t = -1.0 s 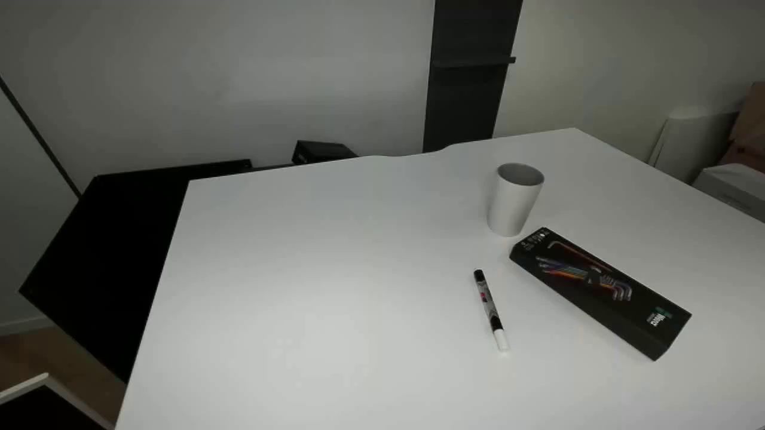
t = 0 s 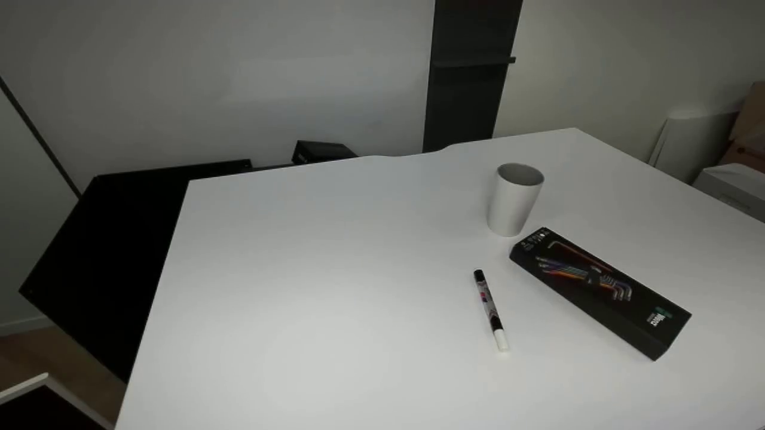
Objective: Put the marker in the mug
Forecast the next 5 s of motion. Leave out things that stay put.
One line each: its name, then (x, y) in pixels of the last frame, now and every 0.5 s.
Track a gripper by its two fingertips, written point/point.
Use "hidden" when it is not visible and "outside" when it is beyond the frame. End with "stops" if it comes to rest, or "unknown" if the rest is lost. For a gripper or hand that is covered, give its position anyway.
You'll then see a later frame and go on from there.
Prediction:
black and white marker: (491, 311) (491, 311) (491, 311) (491, 311) (491, 311) (491, 311) (491, 311) (492, 311) (494, 311) (496, 311) (498, 282)
gripper: outside (691, 109)/(631, 108) (598, 185)/(537, 190) (572, 239)/(507, 242) (550, 270)/(489, 274) (548, 304)/(487, 310) (560, 324)/(496, 324) (545, 333)/(483, 327) (530, 348)/(480, 339) (511, 344)/(487, 340) (514, 336)/(493, 332)

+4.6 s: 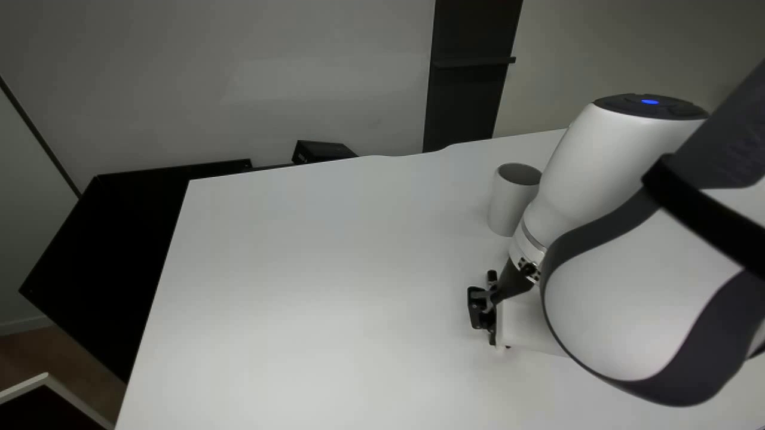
black and white marker: (496, 311) (499, 275) (502, 240) (508, 211) (507, 192) (498, 169) (500, 147) (516, 153) (534, 167) (527, 197) (526, 202)
gripper: (509, 343)/(489, 339) (513, 328)/(494, 324) (513, 269)/(493, 265) (518, 226)/(499, 221) (517, 209)/(497, 201) (504, 176)/(486, 167) (504, 148)/(486, 138) (528, 146)/(510, 136) (541, 163)/(524, 154) (547, 183)/(523, 170) (557, 173)/(509, 152)

